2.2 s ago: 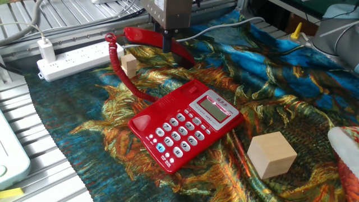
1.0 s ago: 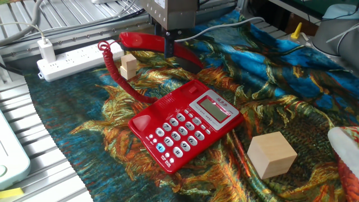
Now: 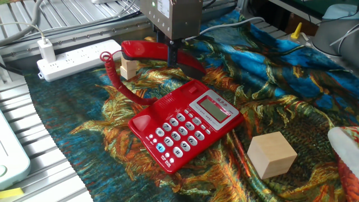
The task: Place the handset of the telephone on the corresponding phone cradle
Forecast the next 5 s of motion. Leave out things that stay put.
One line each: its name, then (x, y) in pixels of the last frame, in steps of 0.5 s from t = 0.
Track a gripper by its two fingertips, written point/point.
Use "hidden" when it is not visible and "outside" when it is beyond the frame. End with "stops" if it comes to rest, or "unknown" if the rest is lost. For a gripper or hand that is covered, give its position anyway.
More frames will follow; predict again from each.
red telephone handset: (164, 56) (163, 59) (162, 66) (163, 70) (165, 74) (166, 80) (165, 89) (163, 97) (159, 112) stops
gripper: (168, 53)/(167, 52) (167, 57)/(166, 55) (167, 62)/(165, 61) (168, 67)/(166, 66) (169, 71)/(168, 70) (169, 77)/(167, 75) (167, 87)/(166, 85) (163, 94)/(162, 93) (159, 98)/(158, 96) (155, 99)/(153, 97) (151, 97)/(150, 96)

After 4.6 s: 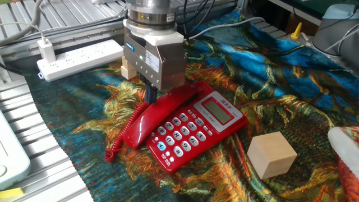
gripper: (154, 98)/(152, 97) (151, 98)/(150, 96) (152, 100)/(151, 98) (156, 108)/(145, 97) (159, 111)/(142, 95) (160, 113)/(142, 98) (156, 114)/(144, 103) (156, 115)/(144, 104) (150, 108)/(148, 107) (155, 115)/(143, 105) (161, 121)/(136, 102)

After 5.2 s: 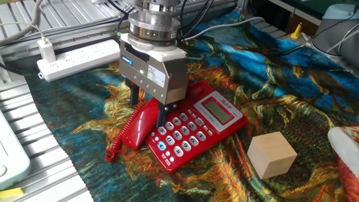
red telephone handset: (155, 112) (155, 112) (155, 112) (155, 109) (154, 107) (153, 105) (151, 104) (148, 103) (148, 103) (150, 102) (153, 101)
gripper: (161, 121)/(136, 102) (165, 120)/(140, 100) (170, 111)/(145, 92) (167, 109)/(149, 94) (163, 108)/(150, 98) (157, 103)/(154, 99) (155, 100)/(154, 98) (154, 100)/(152, 98) (151, 98)/(151, 96) (155, 98)/(154, 96) (158, 96)/(158, 94)

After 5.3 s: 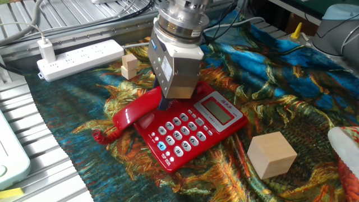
red telephone handset: (155, 100) (157, 100) (158, 100) (161, 99) (162, 100) (162, 99) (160, 99) (165, 99) (169, 100) stops
gripper: (161, 96)/(160, 94) (163, 96)/(163, 94) (165, 96)/(164, 94) (168, 95)/(167, 93) (170, 95)/(169, 93) (169, 96)/(168, 94) (167, 96)/(166, 93) (171, 95)/(170, 93) (178, 96)/(177, 94) stops

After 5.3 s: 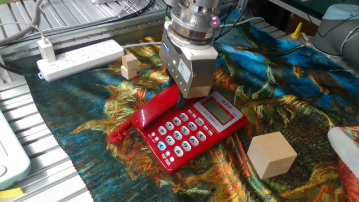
red telephone handset: (169, 100) (169, 102) (169, 102) (168, 102) (168, 102) (168, 102) (165, 102) (164, 102) (161, 101) stops
gripper: (178, 95)/(177, 93) (180, 100)/(176, 94) (179, 100)/(174, 94) (182, 104)/(171, 89) (187, 108)/(167, 85) (182, 105)/(163, 82) (177, 107)/(158, 84) (174, 106)/(159, 86) (172, 105)/(160, 87) (171, 103)/(165, 93) (170, 98)/(169, 96)

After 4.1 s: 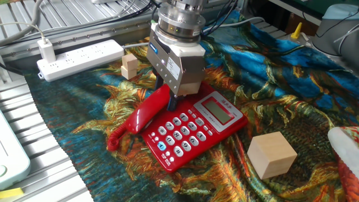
red telephone handset: (161, 101) (161, 102) (160, 101) (160, 100) (162, 99) (167, 99) (169, 99) stops
gripper: (172, 105)/(160, 87) (169, 98)/(168, 96) (170, 98)/(169, 96) (171, 95)/(171, 93) (175, 96)/(174, 94) (179, 96)/(179, 94) (182, 94)/(181, 92) (182, 95)/(181, 93) (182, 95)/(181, 93) (185, 102)/(179, 90) (188, 107)/(177, 90)

